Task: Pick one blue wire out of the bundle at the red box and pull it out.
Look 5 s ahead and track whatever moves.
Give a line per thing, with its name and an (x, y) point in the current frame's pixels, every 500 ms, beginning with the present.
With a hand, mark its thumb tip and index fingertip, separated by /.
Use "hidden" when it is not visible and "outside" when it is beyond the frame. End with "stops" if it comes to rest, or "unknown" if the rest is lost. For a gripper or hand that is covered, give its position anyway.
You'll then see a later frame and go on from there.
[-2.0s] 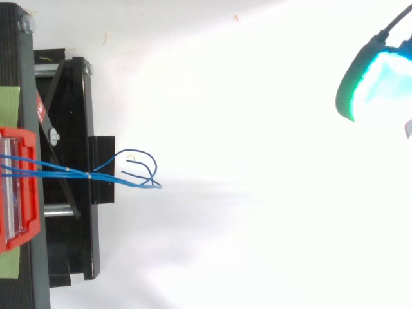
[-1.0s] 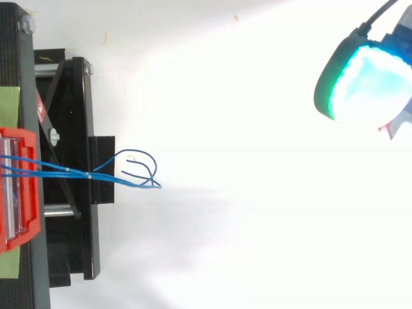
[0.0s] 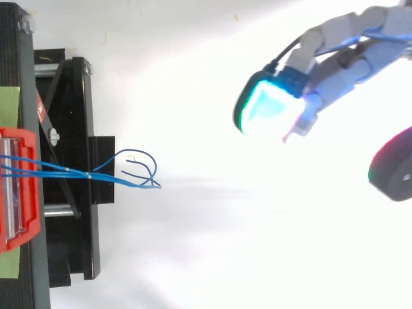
five-fingered robot hand: (371, 176)/(256, 136) (273, 187)/(189, 153) (169, 172)/(120, 147) (142, 184)/(100, 162) (136, 180)/(102, 160) (135, 209)/(101, 184) (133, 229)/(97, 196) (119, 222)/(88, 191) (99, 212)/(75, 189) (90, 200)/(69, 194) (94, 198)/(76, 199)

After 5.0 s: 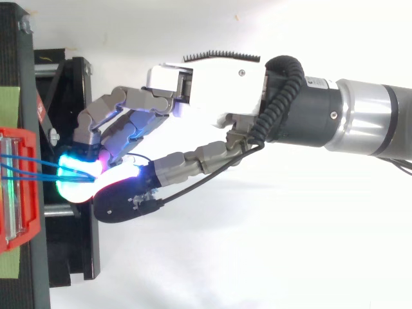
bundle of blue wires: (86, 175) (98, 170) (117, 163) (126, 167) (136, 172) (144, 171) (145, 167) (144, 163) (143, 152) (141, 137) (138, 118)
five-fingered robot hand: (94, 198)/(76, 199) (120, 194)/(102, 195) (161, 192)/(142, 188) (182, 205)/(159, 195) (203, 219)/(176, 202) (199, 209)/(186, 204) (187, 194)/(187, 202) (181, 176)/(187, 195) (186, 170)/(185, 180) (183, 156)/(178, 158) (170, 132)/(171, 132)

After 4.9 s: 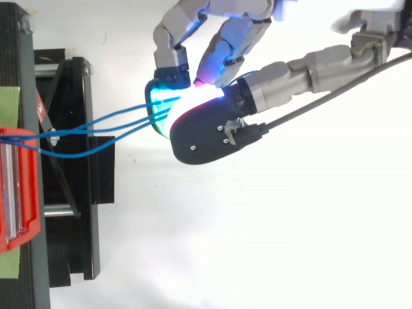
bundle of blue wires: (138, 120) (138, 111) (141, 100) (137, 84) (143, 85) (149, 104) (153, 115) (151, 117) (151, 117) (151, 119) (149, 122)
five-fingered robot hand: (169, 133)/(171, 135) (174, 127)/(172, 121) (174, 114)/(169, 102) (175, 92)/(169, 73) (181, 95)/(175, 75) (195, 122)/(187, 105) (205, 138)/(194, 122) (197, 130)/(194, 121) (200, 136)/(194, 123) (199, 136)/(193, 125) (195, 132)/(192, 127)

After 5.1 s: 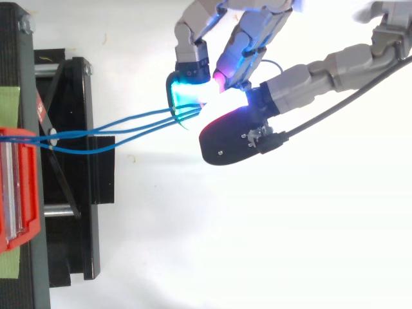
bundle of blue wires: (149, 123) (148, 124) (148, 125) (147, 127) (147, 128) (147, 127) (147, 128) (149, 129) (150, 133) stops
five-fingered robot hand: (198, 134)/(192, 127) (198, 138)/(191, 128) (198, 142)/(189, 130) (197, 145)/(188, 133) (197, 149)/(187, 135) (209, 154)/(189, 136) (198, 148)/(189, 137) (203, 152)/(192, 139) (198, 152)/(191, 144) (195, 148)/(193, 145) (198, 150)/(194, 146)

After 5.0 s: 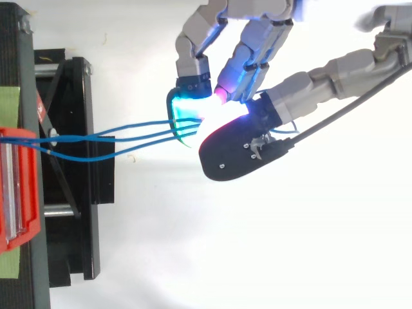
bundle of blue wires: (151, 134) (151, 142) (153, 147) (154, 149) (156, 152) (156, 153) (156, 154) (155, 164) (156, 172) (157, 175) (157, 176)
five-fingered robot hand: (197, 149)/(194, 145) (212, 166)/(194, 153) (224, 176)/(198, 160) (225, 173)/(200, 160) (226, 169)/(203, 160) (232, 182)/(204, 162) (223, 177)/(206, 165) (224, 194)/(205, 181) (226, 212)/(203, 194) (218, 213)/(202, 200) (218, 215)/(202, 202)

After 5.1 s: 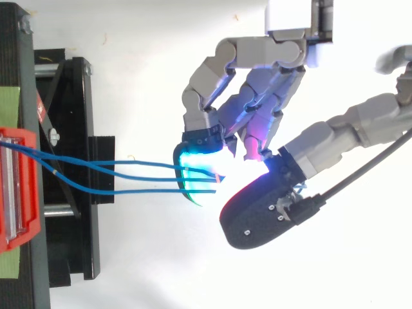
bundle of blue wires: (157, 176) (158, 178) (159, 179) (160, 182) (161, 184) (162, 187) (164, 190) stops
five-fingered robot hand: (218, 216)/(202, 202) (223, 218)/(204, 204) (239, 228)/(206, 205) (241, 229)/(209, 207) (238, 228)/(211, 209) (237, 228)/(214, 212) (244, 233)/(217, 216) (256, 241)/(219, 218) (258, 239)/(223, 219) (245, 232)/(224, 220) (236, 227)/(225, 220)

